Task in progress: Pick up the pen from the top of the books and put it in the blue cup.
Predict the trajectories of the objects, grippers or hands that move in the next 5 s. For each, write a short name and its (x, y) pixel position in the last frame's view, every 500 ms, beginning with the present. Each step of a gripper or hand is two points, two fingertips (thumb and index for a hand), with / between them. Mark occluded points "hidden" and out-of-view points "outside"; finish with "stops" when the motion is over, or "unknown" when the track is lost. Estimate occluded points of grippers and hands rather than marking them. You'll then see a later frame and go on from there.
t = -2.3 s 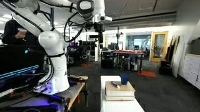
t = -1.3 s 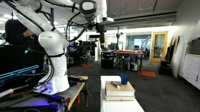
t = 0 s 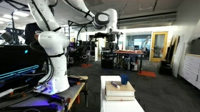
human hand on the left: (40, 33)/(42, 35) (40, 30)/(42, 31) (41, 30)/(43, 31) (41, 32)/(43, 33) (41, 33)/(42, 35) (41, 34)/(42, 36) (40, 33)/(42, 35) (38, 27)/(40, 29) (37, 25)/(39, 27) (39, 27)/(41, 29) (40, 28)/(42, 30)
gripper: (109, 55)/(111, 54) (109, 57)/(114, 56) (109, 58)/(114, 57) (111, 60)/(117, 59) (112, 64)/(119, 62) (111, 68)/(119, 66) (110, 71)/(118, 70) (110, 72)/(117, 70) (110, 72)/(118, 71) (112, 75)/(119, 73) (113, 79)/(121, 76)

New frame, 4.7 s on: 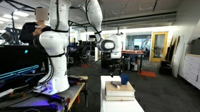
gripper: (113, 77)/(120, 74) (114, 79)/(121, 77) (116, 80)/(123, 78) (115, 81)/(123, 79) (112, 83)/(120, 82) (110, 84)/(118, 83) (110, 85)/(118, 83) (112, 86)/(119, 83) (112, 86)/(119, 83) (112, 87)/(120, 85) (113, 87)/(119, 85)

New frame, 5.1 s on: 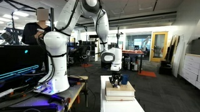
purple and white marker pen: (116, 85) (115, 85) (116, 85) (117, 82) (119, 80) (121, 77) (122, 73) (123, 70) (124, 68) (125, 67) (127, 67)
human hand on the left: (41, 31)/(43, 33) (40, 30)/(42, 31) (38, 26)/(40, 28) (35, 24)/(38, 26) (36, 23)/(38, 25) (37, 21)/(39, 23) (38, 20)/(41, 22) (40, 21)/(42, 23) (42, 22)/(44, 23) (43, 22)/(45, 24) (43, 23)/(45, 25)
human hand on the right: outside outside outside outside outside outside (42, 22)/(40, 22) (43, 22)/(41, 23) (45, 23)/(42, 23) stops
gripper: (114, 87)/(118, 86) (116, 87)/(118, 87) (117, 87)/(119, 87) (118, 84)/(120, 84) (121, 82)/(123, 82) (122, 79)/(125, 79) (123, 74)/(125, 74) (124, 71)/(126, 71) (124, 69)/(126, 69) (127, 68)/(128, 67) (130, 67)/(131, 67)

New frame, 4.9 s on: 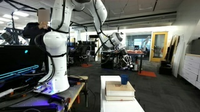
purple and white marker pen: (127, 67) (130, 66) (131, 66) (132, 67) (132, 68) (131, 69) (130, 68) (130, 67) (131, 68) (131, 70) (130, 72)
human hand on the left: (43, 23)/(45, 25) (43, 23)/(45, 25) (41, 22)/(43, 24) (40, 23)/(42, 25) (40, 24)/(42, 26) (40, 26)/(42, 27) (40, 26)/(42, 28) (39, 27)/(41, 29) (39, 29)/(41, 30) stops
human hand on the right: (46, 23)/(44, 24) (46, 23)/(43, 24) (44, 22)/(42, 23) (43, 23)/(40, 24) (42, 24)/(40, 25) (43, 26)/(41, 26) (43, 26)/(40, 27) (42, 27)/(39, 28) (41, 29)/(39, 30) stops
gripper: (130, 67)/(131, 67) (133, 66)/(133, 66) (134, 66)/(134, 65) (135, 66)/(135, 65) (135, 67)/(135, 66) (134, 69)/(134, 68) (133, 66)/(133, 65) (133, 65)/(133, 64) (134, 65)/(134, 65) (134, 69)/(134, 69) (134, 71)/(134, 71)

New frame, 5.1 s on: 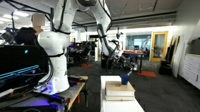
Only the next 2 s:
purple and white marker pen: (130, 72) (129, 72) (127, 73) (126, 74) (124, 76)
human hand on the left: (39, 29)/(42, 30) (39, 31)/(42, 33) (39, 30)/(41, 32) (38, 27)/(41, 28) (38, 24)/(40, 25)
human hand on the right: (42, 29)/(40, 30) outside outside outside (41, 23)/(38, 24)
gripper: (134, 71)/(134, 70) (133, 69)/(133, 68) (132, 72)/(132, 71) (129, 76)/(130, 72) (127, 74)/(129, 69)

